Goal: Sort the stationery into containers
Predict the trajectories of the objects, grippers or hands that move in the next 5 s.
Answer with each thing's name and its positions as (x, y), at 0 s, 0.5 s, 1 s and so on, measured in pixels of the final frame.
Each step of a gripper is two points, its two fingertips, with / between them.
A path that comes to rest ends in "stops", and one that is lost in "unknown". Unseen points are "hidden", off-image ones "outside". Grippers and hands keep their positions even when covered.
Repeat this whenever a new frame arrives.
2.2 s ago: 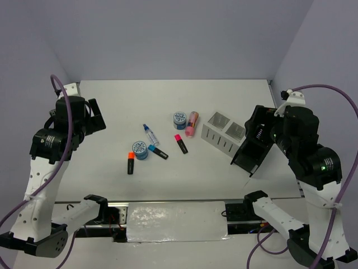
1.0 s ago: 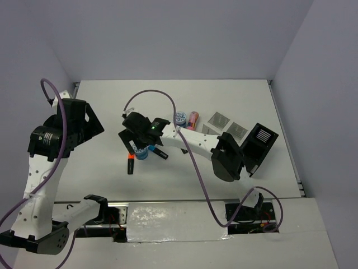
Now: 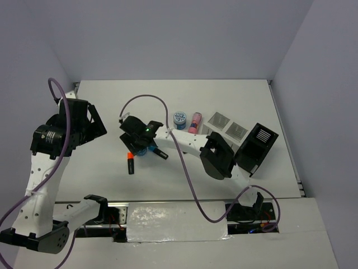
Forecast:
blue jar with patterned lid: (140, 147) (178, 129) (219, 116) (219, 120) (219, 123) (219, 124) (219, 124) (219, 124) hidden (219, 124) (219, 124)
blue jar with patterned lid: (180, 120) (180, 120) (180, 120) (180, 120) (180, 120) (180, 120) (180, 120) (179, 120) (179, 111) (197, 95) (223, 112)
robot's left gripper: (78, 138)/(100, 129) (82, 139)/(104, 130) (86, 140)/(108, 132) (86, 141)/(108, 134) (87, 143)/(108, 135) (87, 143)/(109, 136) (87, 143)/(109, 136) (87, 147)/(109, 141) (88, 144)/(110, 138) (92, 139)/(113, 133) (96, 136)/(116, 131)
robot's right gripper: (134, 150)/(145, 142) (199, 83)/(215, 83) (213, 115)/(228, 115) (214, 119)/(228, 119) (213, 121)/(228, 121) (198, 107)/(217, 105) (173, 117)/(189, 110) (171, 120)/(185, 114) (170, 122)/(181, 117) (213, 81)/(229, 81) (215, 112)/(230, 112)

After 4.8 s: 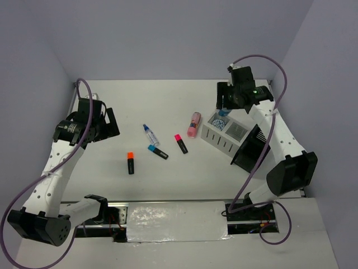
blue jar with patterned lid: (225, 108) (222, 114) (221, 116) stops
pink tube of colored pens: (194, 125) (194, 125) (194, 125) (194, 125) (192, 124) (193, 124) (192, 124) (179, 116) (172, 127) (167, 143) (169, 142)
robot's left gripper: (95, 137)/(115, 131) (96, 138)/(117, 133) (96, 139)/(117, 134) (109, 135)/(128, 132) (164, 120)/(180, 124) (184, 121)/(197, 125) (186, 128)/(194, 131) (172, 124)/(180, 127) (167, 120)/(173, 126) (159, 145)/(162, 153) (161, 145)/(164, 153)
robot's right gripper: (218, 105)/(233, 105) (213, 116)/(227, 116) (214, 119)/(228, 119) (211, 115)/(230, 115) (220, 104)/(240, 107) (215, 124)/(233, 126) (213, 120)/(230, 122) (209, 116)/(226, 116) (195, 120)/(206, 105) (185, 134)/(182, 120) (180, 145)/(174, 133)

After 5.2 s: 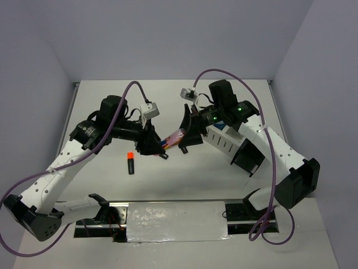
pink tube of colored pens: (169, 142) (173, 134) (180, 115) (180, 104) (179, 95) (176, 91) (173, 88) (173, 105) (169, 124) (169, 129) (175, 131)
robot's left gripper: (163, 144)/(165, 152) (163, 143)/(166, 151) (150, 113)/(164, 111) (164, 96)/(170, 88) (176, 90)/(177, 87) (180, 92)/(182, 87) (182, 91)/(184, 87) (179, 113)/(184, 120) (173, 128)/(177, 137) (174, 129)/(178, 138) (172, 130)/(176, 139)
robot's right gripper: (178, 146)/(175, 137) (176, 143)/(174, 136) (182, 117)/(186, 113) (189, 102)/(191, 96) (183, 103)/(185, 96) (175, 100)/(180, 93) (175, 99)/(182, 92) (196, 97)/(208, 89) (171, 113)/(187, 111) (163, 117)/(178, 114) (160, 118)/(169, 116)

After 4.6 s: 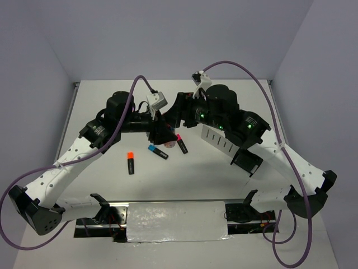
pink tube of colored pens: (169, 129) (176, 131) (212, 127) (237, 123) (237, 127) (238, 132) stops
clear bottle with blue cap: hidden (151, 135) (151, 135) (151, 135) (151, 135) (151, 135) (151, 135) (152, 133) (169, 117) (192, 107) (203, 119)
robot's left gripper: (174, 129)/(178, 138) (171, 130)/(176, 138) (151, 116)/(167, 126) (144, 129)/(161, 136) (140, 133)/(158, 135) (139, 129)/(157, 127) (142, 131)/(159, 126) (149, 143)/(156, 141) (162, 127)/(168, 126) (193, 120)/(197, 123) (196, 131)/(199, 135)
robot's right gripper: (162, 116)/(176, 114) (161, 118)/(170, 116) (221, 108)/(231, 111) (241, 108)/(251, 111) (239, 110)/(248, 113) (238, 119)/(247, 121) (232, 119)/(251, 124) (234, 113)/(254, 117) (222, 114)/(238, 118) (198, 112)/(211, 115) (197, 111)/(200, 111)

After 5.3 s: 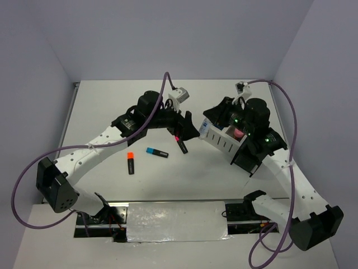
clear bottle with blue cap: (207, 124) hidden hidden (259, 137) hidden hidden hidden hidden (259, 137) (259, 137) hidden
blue-capped black highlighter: (157, 152) (157, 152) (157, 152) (157, 152) (157, 153) (158, 155) (168, 154) (187, 146) (188, 146) (200, 141) hidden
robot's left gripper: (188, 123)/(199, 133) (147, 134)/(165, 139) (144, 140)/(163, 142) (141, 152)/(159, 144) (153, 157)/(165, 146) (159, 159)/(161, 157) (171, 156)/(176, 156) (186, 149)/(190, 151) (187, 149)/(190, 151) (157, 141)/(176, 143) (118, 150)/(137, 145)
robot's right gripper: (205, 111)/(209, 112) (269, 112)/(274, 115) (273, 120)/(277, 123) (260, 114)/(278, 126) (226, 122)/(245, 128) (224, 120)/(244, 124) (204, 117)/(220, 118) (182, 131)/(197, 131) (185, 137)/(191, 138) (220, 123)/(224, 124) (262, 133)/(266, 135)

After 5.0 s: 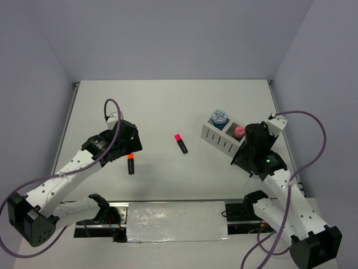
orange-capped black highlighter: (131, 163) (131, 163) (131, 163) (131, 163) (145, 154) (169, 142) (179, 134) hidden hidden hidden (247, 159)
robot's left gripper: (118, 150)/(137, 145) (117, 155)/(136, 150) (120, 163)/(137, 159) (127, 169)/(137, 167) (139, 164)/(144, 164) (167, 146)/(171, 147) (166, 142)/(177, 147) (157, 143)/(174, 147) (158, 146)/(175, 150) (158, 147)/(175, 151) (171, 141)/(188, 139)
robot's right gripper: (262, 133)/(265, 135) (256, 134)/(269, 142) (255, 120)/(273, 130) (245, 116)/(266, 123) (218, 117)/(235, 121) (172, 131)/(188, 133) (171, 133)/(173, 133) (246, 122)/(249, 124) (266, 135)/(269, 137) (254, 131)/(268, 141) (254, 120)/(272, 133)

